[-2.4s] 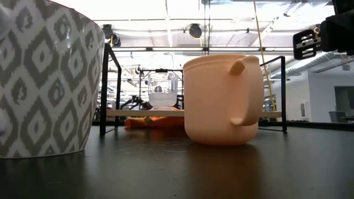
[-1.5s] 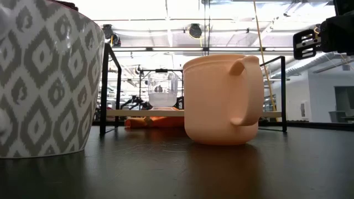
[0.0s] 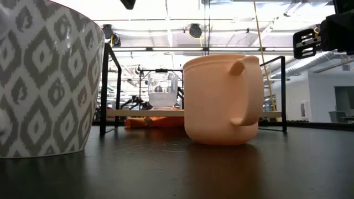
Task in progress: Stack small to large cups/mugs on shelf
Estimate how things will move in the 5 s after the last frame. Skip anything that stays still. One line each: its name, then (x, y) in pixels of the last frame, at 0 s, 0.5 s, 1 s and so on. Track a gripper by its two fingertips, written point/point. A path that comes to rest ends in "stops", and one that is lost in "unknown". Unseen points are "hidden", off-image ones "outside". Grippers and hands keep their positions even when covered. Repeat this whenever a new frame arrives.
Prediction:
left gripper: (130, 8)/(119, 0) (140, 13)/(141, 0) (150, 19)/(167, 0) (166, 25)/(197, 5) (184, 25)/(215, 14) (186, 25)/(218, 19) (187, 40)/(217, 44) (189, 48)/(221, 54) (190, 50)/(221, 57) (189, 50)/(219, 59) (188, 55)/(218, 67)
right gripper: (294, 46)/(322, 35) (294, 46)/(322, 35) (294, 46)/(322, 35) (293, 46)/(322, 35) (293, 47)/(321, 37) (293, 47)/(321, 38) (292, 50)/(318, 41) stops

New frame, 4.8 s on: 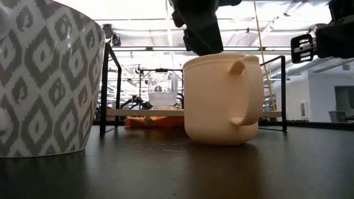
peach plastic mug: (222, 99) (222, 99) (222, 99) (222, 99) (222, 99) (223, 98) (216, 96) (215, 77) (207, 65) (200, 66) (196, 49)
left gripper: (189, 50)/(218, 61) (188, 63)/(214, 75) (187, 66)/(211, 78) (189, 66)/(211, 78) (192, 67)/(211, 79) (195, 67)/(208, 76) (199, 68)/(204, 72) (198, 57)/(202, 59) (193, 50)/(196, 52) (189, 51)/(192, 53) (184, 34)/(187, 36)

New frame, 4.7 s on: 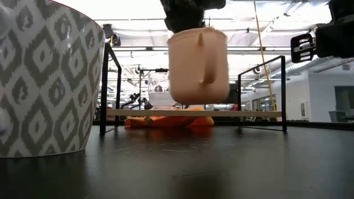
peach plastic mug: (199, 66) (195, 37) (196, 27) (200, 30) (205, 32) (207, 36) (209, 57) (205, 64) (201, 71) (197, 78) (199, 74)
left gripper: (188, 51)/(191, 53) (181, 23)/(184, 25) (181, 15)/(184, 17) (185, 20)/(188, 22) (190, 24)/(192, 26) (194, 29)/(196, 31) (198, 51)/(200, 53) (196, 57)/(198, 59) (194, 63)/(196, 65) (191, 70)/(194, 71) (193, 66)/(195, 67)

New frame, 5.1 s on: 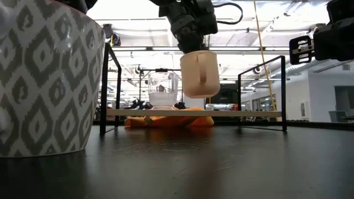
peach plastic mug: (200, 74) (200, 88) stops
left gripper: (194, 65)/(196, 67) (195, 80)/(197, 82) (196, 82)/(198, 83) (195, 82)/(198, 84) (195, 82)/(197, 84) (196, 82)/(199, 84) (196, 82)/(199, 84) (195, 82)/(200, 84) (193, 81)/(201, 84) (192, 81)/(202, 84) (190, 80)/(203, 84)

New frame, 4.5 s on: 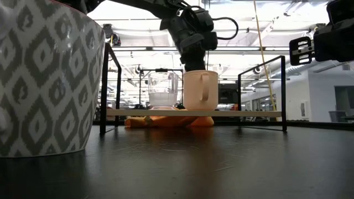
peach plastic mug: (201, 90) (201, 90) (201, 90) (201, 90) (201, 90) (201, 90) (204, 90) (211, 90) stops
left gripper: (192, 81)/(202, 84) (190, 80)/(203, 84) (189, 78)/(204, 84) (187, 77)/(205, 84) (187, 77)/(207, 84) (187, 76)/(208, 83) (186, 75)/(207, 83) (185, 73)/(207, 81) (184, 65)/(206, 75) (183, 58)/(205, 68) (173, 35)/(196, 38)

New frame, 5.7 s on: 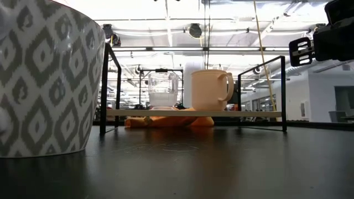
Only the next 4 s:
left gripper: (154, 1)/(178, 0) (124, 9)/(141, 0) (105, 29)/(132, 10) (97, 36)/(126, 20) (91, 33)/(119, 14) (76, 33)/(101, 16) (57, 39)/(73, 23) (46, 45)/(59, 30) (44, 48)/(56, 34)
right gripper: (290, 53)/(314, 45) (290, 53)/(314, 44) (287, 54)/(301, 40) (281, 64)/(276, 52) (277, 71)/(270, 62) (275, 69)/(267, 60) (275, 69)/(267, 60) (275, 68)/(266, 58) (268, 58)/(257, 46)

